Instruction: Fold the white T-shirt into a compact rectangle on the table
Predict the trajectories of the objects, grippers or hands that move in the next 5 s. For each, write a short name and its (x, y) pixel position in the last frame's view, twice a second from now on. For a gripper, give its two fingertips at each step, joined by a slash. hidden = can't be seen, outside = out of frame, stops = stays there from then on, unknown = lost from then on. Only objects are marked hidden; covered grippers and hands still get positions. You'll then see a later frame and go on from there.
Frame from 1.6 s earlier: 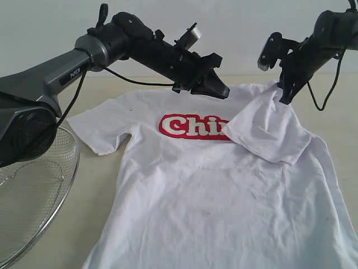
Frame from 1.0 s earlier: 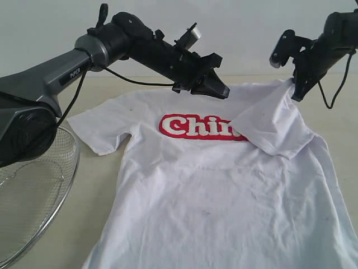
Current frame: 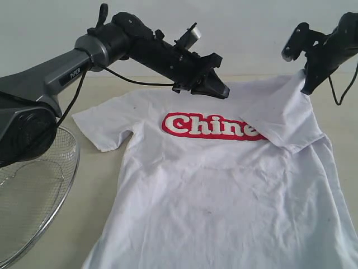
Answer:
robot's left gripper: (229, 95)/(230, 94) (229, 95)/(230, 94) (227, 97)/(228, 96) (222, 94)/(223, 93) (222, 92)/(223, 92) (222, 92)/(223, 92) (214, 88)/(215, 87) (199, 89)/(200, 89) (171, 105)/(173, 105) (142, 158)/(143, 158) (131, 166)/(133, 166)
robot's right gripper: (308, 73)/(308, 73) (297, 84)/(310, 68) (311, 64)/(332, 54) (300, 84)/(300, 84) (284, 105)/(285, 105) (297, 101)/(297, 101) (307, 92)/(307, 92) (307, 128)/(307, 128) (311, 115)/(311, 115) (305, 145)/(305, 145) (299, 149)/(299, 149)

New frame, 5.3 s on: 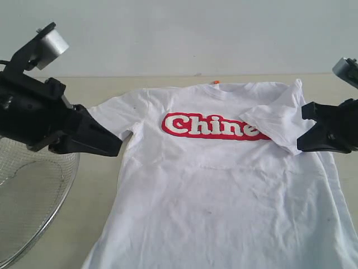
robot's left gripper: (119, 150)/(121, 150) (116, 136)/(117, 136) (71, 60)/(72, 59) (58, 92)/(72, 80) (64, 114)/(79, 104) (77, 115)/(91, 106) (82, 114)/(84, 113) (77, 87)/(78, 86) (91, 78)/(92, 77) (71, 94)/(89, 88) (77, 97)/(94, 91)
robot's right gripper: (296, 146)/(296, 146) (297, 145)/(297, 145) (293, 147)/(294, 147) (286, 149)/(286, 149) (286, 149)/(287, 149) (288, 148)/(288, 148) stops

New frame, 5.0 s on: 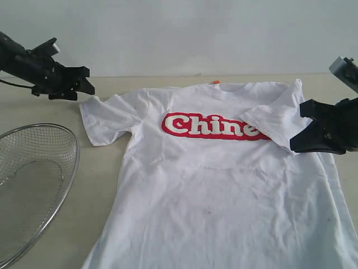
robot's left gripper: (77, 97)/(94, 91) (85, 104)/(101, 99) (89, 110)/(104, 103) (98, 114)/(99, 113) (110, 88)/(111, 87) (142, 89)/(144, 88) (159, 89)/(161, 88) (170, 97)/(172, 96) (174, 95)/(177, 92) (171, 106)/(187, 92) (145, 113)/(155, 105)

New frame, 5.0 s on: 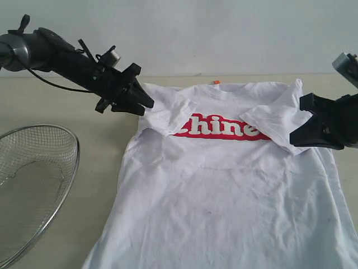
wire mesh basket: (31, 186) (31, 186) (31, 186) (31, 186) (31, 186) (31, 186) (31, 186) (31, 186) (31, 185) (29, 180) (24, 180)
robot's left gripper: (145, 113)/(155, 105) (139, 126)/(150, 122) (141, 127)/(151, 122) (124, 123)/(135, 118) (94, 59)/(107, 52) (62, 142)/(77, 137) (55, 262)/(71, 261) outside outside outside outside
robot's right gripper: (288, 141)/(288, 141) (289, 140)/(289, 140) (289, 140)/(289, 140) (289, 140)/(289, 140) (293, 135)/(293, 135) (323, 89)/(323, 89) (320, 172)/(346, 180) (354, 240)/outside outside outside outside

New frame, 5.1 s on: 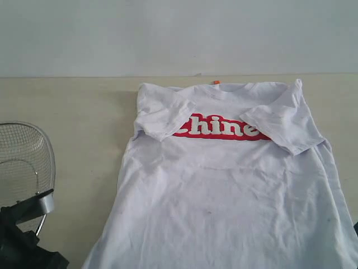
wire mesh basket: (22, 180) (17, 190) (17, 195) (17, 195) (17, 195) (15, 194) (13, 191) (11, 188) stops
robot's right gripper: outside outside outside outside outside outside (335, 261)/outside (309, 235)/(337, 246) (326, 246)/(357, 255) (350, 264)/outside outside

